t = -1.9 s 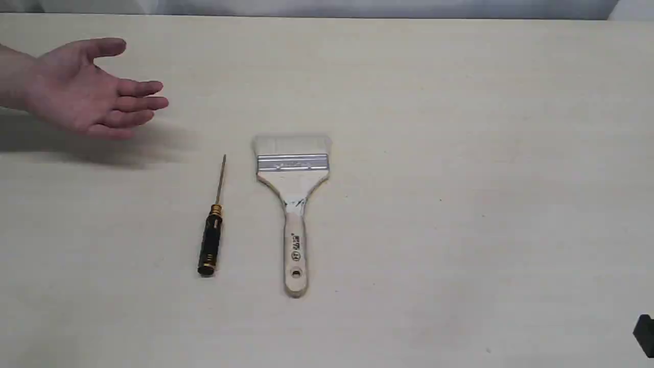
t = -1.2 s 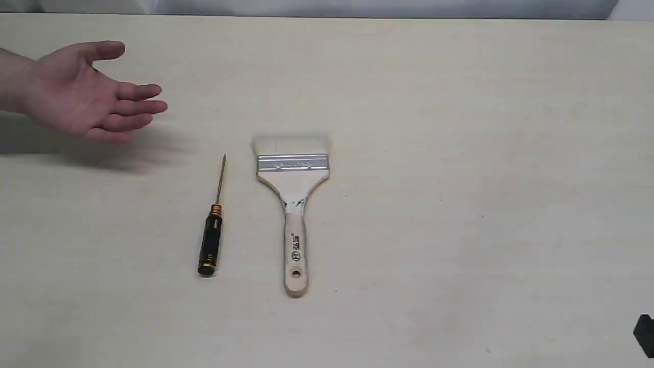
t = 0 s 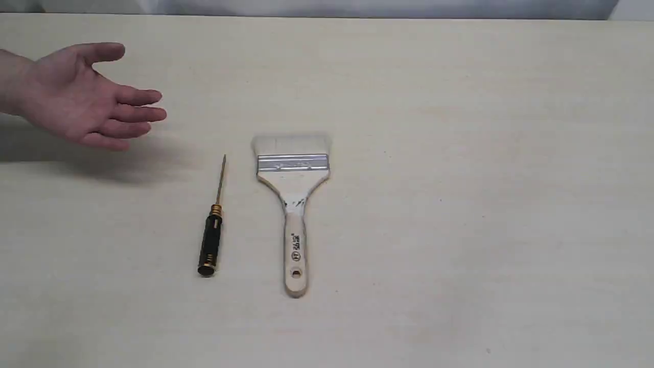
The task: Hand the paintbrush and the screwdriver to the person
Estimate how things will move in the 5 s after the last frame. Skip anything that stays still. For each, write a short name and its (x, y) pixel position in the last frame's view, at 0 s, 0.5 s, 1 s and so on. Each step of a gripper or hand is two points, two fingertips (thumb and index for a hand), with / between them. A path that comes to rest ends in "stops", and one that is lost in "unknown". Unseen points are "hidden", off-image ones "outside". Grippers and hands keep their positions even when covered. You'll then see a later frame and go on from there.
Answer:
wide wooden paintbrush: (293, 210) (293, 210) (293, 210) (293, 210) (293, 210) (293, 210) (293, 210) (293, 210) (292, 209) (276, 196) (218, 152)
person's hand: (124, 50)/(160, 95) (127, 59)/(164, 104) (131, 61)/(168, 104) (134, 56)/(172, 99) (136, 51)/(174, 89) (139, 50)/(178, 93) (140, 49)/(178, 91) (141, 48)/(179, 89) (141, 46)/(181, 88) (143, 50)/(183, 90) (144, 60)/(187, 94)
robot's right gripper: outside outside outside outside (603, 23)/outside outside (407, 50)/(450, 32) (288, 174)/(332, 155) (278, 226)/(322, 208) (288, 216)/(310, 206) (284, 151)/(308, 136)

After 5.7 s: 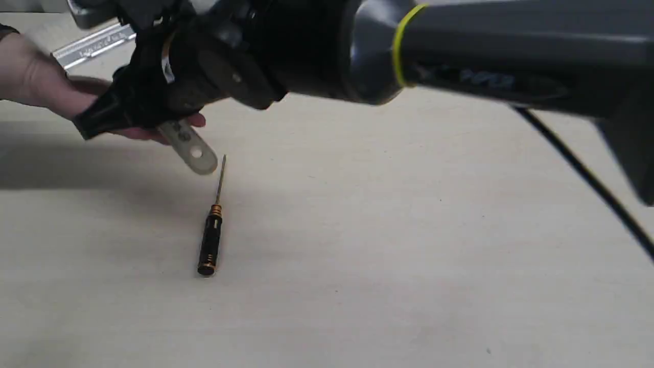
wide wooden paintbrush: (137, 90) (59, 135) hidden hidden hidden hidden hidden hidden hidden hidden hidden
black and gold screwdriver: (215, 220) (215, 220) (215, 220) (215, 220) (212, 208) (181, 170) (132, 121) (99, 92) hidden hidden hidden
person's hand: (145, 74)/(192, 100) (47, 47)/(96, 119) outside (139, 6)/(180, 47) (160, 10)/(193, 54) (165, 28)/(198, 79) (151, 53)/(190, 112) (141, 71)/(185, 137) outside outside outside
robot's right gripper: (127, 99)/(155, 85) (116, 59)/(178, 36) (130, 76)/(185, 58) (179, 222)/(218, 202) (213, 251)/(231, 240) (157, 99)/(178, 87) (94, 76)/(115, 65) (119, 88)/(154, 65) outside (374, 133)/(378, 128) (483, 228)/(486, 223)

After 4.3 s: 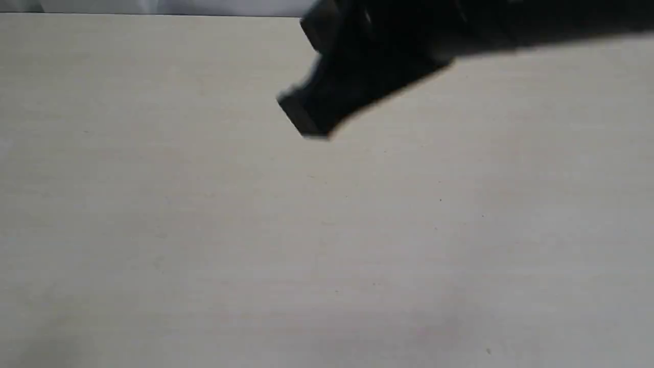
robot's right gripper: (318, 52)/(323, 48) (444, 236)/(448, 231) outside outside outside outside outside outside outside stops

